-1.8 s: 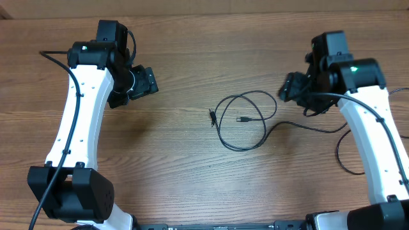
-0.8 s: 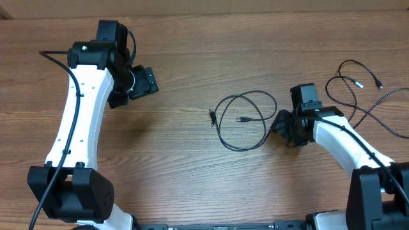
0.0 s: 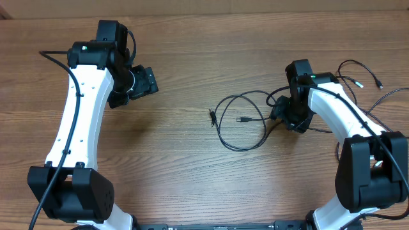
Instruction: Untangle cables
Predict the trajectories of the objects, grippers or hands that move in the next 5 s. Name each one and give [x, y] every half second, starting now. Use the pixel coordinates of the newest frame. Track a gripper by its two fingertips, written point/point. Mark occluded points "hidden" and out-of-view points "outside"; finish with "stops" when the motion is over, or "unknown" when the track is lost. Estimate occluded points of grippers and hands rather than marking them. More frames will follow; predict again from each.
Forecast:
long black USB cable: [300, 115] [300, 115] [300, 115] [300, 115] [302, 117] [337, 88] [389, 72] [374, 127] stops
robot's left gripper: [129, 101]/[155, 91] [129, 101]/[155, 90] [135, 99]/[164, 92] [140, 100]/[169, 94] stops
robot's right gripper: [274, 120]/[291, 128] [273, 128]/[288, 136] [266, 129]/[280, 136] [267, 131]/[275, 135] [274, 139]/[274, 139] [321, 76]/[321, 76] outside outside [330, 64]/[355, 82] [268, 83]/[295, 87] [252, 115]/[275, 115]

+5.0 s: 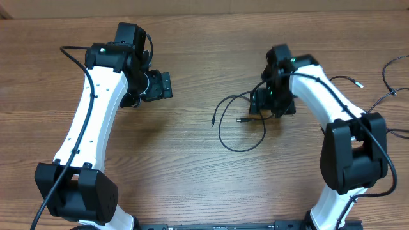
short black USB cable: [245, 117] [245, 117] [235, 118] [245, 112] [249, 110] [249, 110] [249, 110] [249, 110] [249, 110] [246, 107] [255, 102]
robot's right gripper: [252, 115]/[275, 115] [255, 121]/[267, 124] [249, 128]/[249, 128] [264, 95]/[264, 95] [377, 37]/[377, 37] [323, 59]/[338, 68] [271, 99]/[287, 106] [243, 114]/[257, 120] [242, 118]/[253, 123] [247, 122]/[248, 123] [280, 101]/[280, 101]

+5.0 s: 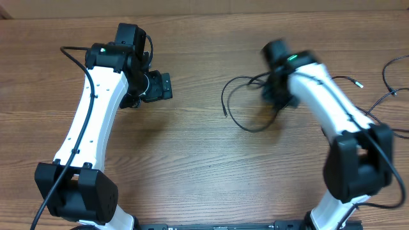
short black USB cable: [255, 102] [290, 106] [304, 108] [305, 107] [305, 107] [305, 107] [305, 107] [305, 107] [305, 107] [311, 106] [345, 108]
robot's right gripper: [280, 101]/[280, 101] outside outside [357, 51]/[366, 58] [264, 91]/[276, 93] [242, 105]/[256, 105] [240, 111]/[252, 112] [240, 109]/[249, 111] [244, 112]/[246, 112] [253, 108]/[253, 108] [357, 65]/[357, 65]

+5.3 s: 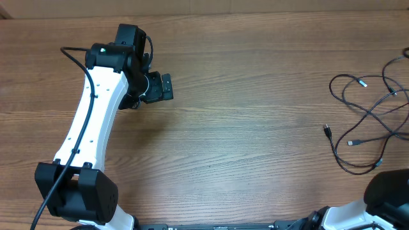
robot's left gripper: [138, 104]/[170, 97] [140, 99]/[169, 92] [132, 89]/[164, 84] [117, 126]/[152, 117] [129, 126]/[164, 120] [120, 137]/[156, 132] [103, 150]/[140, 141] stops
robot's right gripper: outside [365, 50]/[386, 68] [265, 53]/[296, 52] [262, 96]/[294, 97] [272, 95]/[306, 97] [279, 113]/[313, 114] [299, 119]/[337, 120] [298, 118]/[337, 119] [297, 118]/[335, 119] [301, 116]/[337, 117] [300, 122]/[335, 118]

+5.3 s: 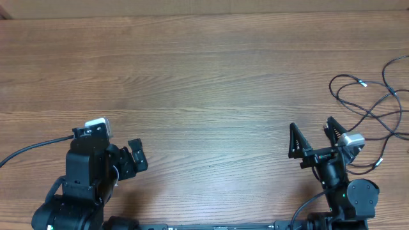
robot's left gripper: [102, 151]/[139, 142] [102, 151]/[139, 142] [102, 151]/[139, 142] [102, 151]/[139, 142] [102, 151]/[139, 142] [102, 151]/[139, 142] [102, 152]/[139, 142] [115, 136]/[148, 129] [109, 136]/[144, 135] [112, 128]/[146, 129] [118, 134]/[152, 136]
robot's right gripper: [294, 124]/[327, 118] [294, 124]/[328, 117] [306, 123]/[341, 121] [299, 127]/[331, 127] stops

